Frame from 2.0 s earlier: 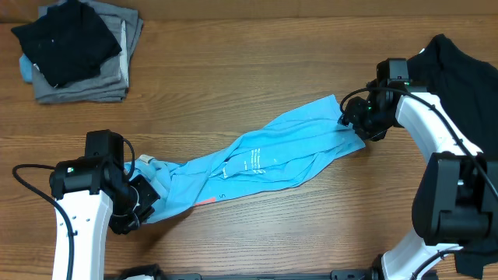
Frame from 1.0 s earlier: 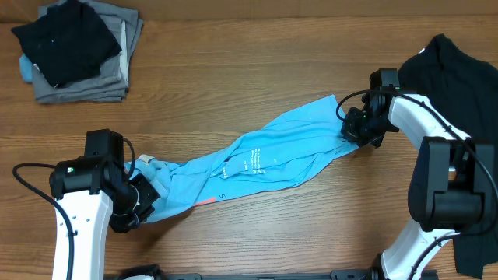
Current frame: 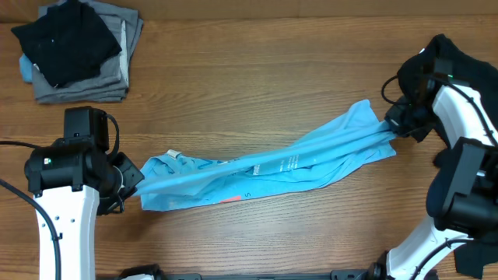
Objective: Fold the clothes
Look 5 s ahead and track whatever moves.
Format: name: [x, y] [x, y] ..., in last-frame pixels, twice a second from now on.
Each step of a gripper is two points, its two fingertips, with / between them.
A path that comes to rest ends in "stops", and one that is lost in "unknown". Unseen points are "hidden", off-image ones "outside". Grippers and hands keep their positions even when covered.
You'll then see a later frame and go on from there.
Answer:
light blue T-shirt: [268, 168] [270, 170] [270, 170] [270, 170] [270, 170] [266, 167] [255, 162] [245, 157] [246, 157] [249, 158] [252, 159]
robot's left gripper: [127, 191]/[127, 191] [134, 179]/[136, 178] [127, 187]/[148, 170] [178, 152]/[180, 151] [191, 174]/[192, 174] [192, 175]/[193, 174] [167, 156]/[169, 153] [120, 130]/[123, 127] [142, 111]/[142, 110] [201, 154]/[203, 153] [185, 177]/[187, 177]
robot's right gripper: [395, 131]/[395, 131] [400, 137]/[400, 138] [399, 136]/[407, 143] [370, 120]/[374, 122] [352, 136]/[354, 137] [350, 142]/[352, 143] [349, 144]/[349, 144] [340, 146]/[340, 146] [355, 133]/[358, 135] [355, 139]/[359, 141] [350, 155]/[350, 155]

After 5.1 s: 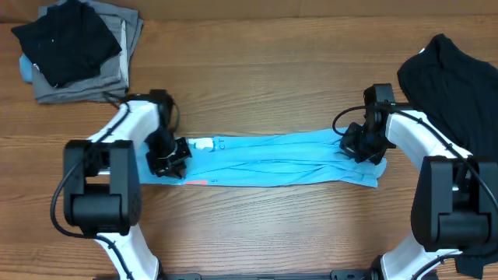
light blue T-shirt: [253, 159] [222, 160] [218, 161] [217, 161] [215, 162] [207, 163] [205, 163] [205, 163] [207, 162] [210, 162] [230, 161]
robot's left gripper: [180, 177]/[182, 176] [146, 175]/[149, 172] [139, 177]/[142, 175] [139, 177]/[142, 175] [133, 179]/[135, 177] [103, 151]/[111, 145] [89, 152]/[123, 127] [92, 151]/[125, 125] stops
robot's right gripper: [350, 155]/[350, 155] [350, 153]/[350, 153] [336, 144]/[336, 144] [321, 177]/[321, 177] [351, 169]/[351, 169] [356, 136]/[380, 155] [344, 143]/[367, 161] [324, 153]/[344, 171] [304, 162]/[316, 173] [315, 170]/[315, 171] [360, 167]/[361, 168]

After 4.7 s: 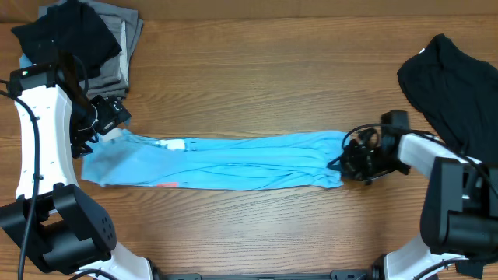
light blue T-shirt: [212, 162] [243, 161] [228, 161] [218, 162] [213, 162] stops
robot's right gripper: [332, 168]/[332, 169] [364, 154]/[365, 155] [320, 149]/[321, 149] [288, 151]/[289, 151] [259, 154]/[260, 154] [232, 157]/[260, 161] [247, 141]/[276, 147] [241, 145]/[265, 150] [234, 140]/[239, 141] [249, 130]/[261, 133] [250, 137]/[265, 140]

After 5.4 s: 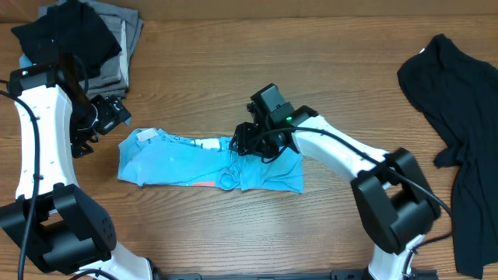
robot's left gripper: [94, 151]/[126, 124] [94, 152]/[126, 125] [94, 152]/[127, 126] [95, 150]/[127, 123] [95, 150]/[127, 123] [95, 151]/[128, 124] [95, 150]/[127, 124] [95, 150]/[127, 124] [95, 150]/[127, 123] [95, 151]/[127, 124] [93, 140]/[126, 115]
robot's right gripper: [231, 147]/[247, 150] [221, 132]/[233, 134] [278, 127]/[287, 131] [279, 177]/[287, 181] [286, 138]/[297, 143] [267, 161]/[279, 166] [286, 166]/[299, 170] [275, 136]/[292, 142] [251, 126]/[264, 129] [222, 161]/[229, 162] [221, 129]/[256, 129]

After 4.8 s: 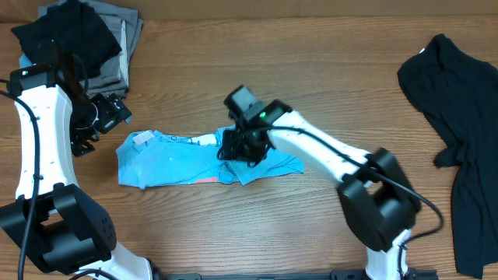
light blue T-shirt: [209, 159] [212, 156] [212, 156] [213, 156] [217, 156] [226, 157] [203, 152] [222, 153] [241, 154] [248, 155] [248, 155]
robot's left gripper: [95, 149]/[127, 123] [89, 142]/[121, 120] [101, 165]/[130, 144] [116, 166]/[143, 147] [147, 164]/[171, 150] [159, 165]/[160, 164] [139, 140]/[140, 139] [216, 133]/[218, 133] [234, 138]/[270, 141] [214, 128]/[252, 126] [203, 136]/[229, 134]
robot's right gripper: [223, 157]/[236, 158] [244, 125]/[282, 125] [245, 116]/[283, 116] [246, 116]/[284, 117] [246, 116]/[284, 116] [248, 121]/[286, 122] [248, 134]/[283, 135] [255, 134]/[287, 139] [271, 126]/[300, 136] [299, 115]/[329, 129] [285, 121]/[293, 123]

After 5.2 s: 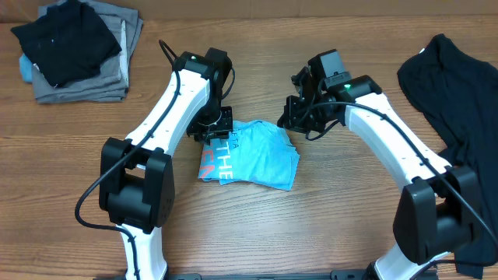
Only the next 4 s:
light blue T-shirt: [248, 155] [247, 155] [246, 155] [245, 155] [243, 155] [229, 156] [214, 156] stops
robot's left gripper: [210, 143]/[221, 142] [219, 148]/[221, 148] [192, 158]/[195, 157] [204, 140]/[210, 139] [221, 169]/[229, 168] [201, 182]/[207, 180] [184, 162]/[185, 162] [170, 149]/[205, 143] [174, 142]/[188, 139]
robot's right gripper: [279, 125]/[279, 125] [266, 146]/[266, 146] [299, 148]/[299, 148] [292, 127]/[292, 127] [267, 164]/[267, 164] [288, 168]/[288, 168] [285, 135]/[286, 136] [254, 123]/[260, 125] [229, 136]/[229, 136]

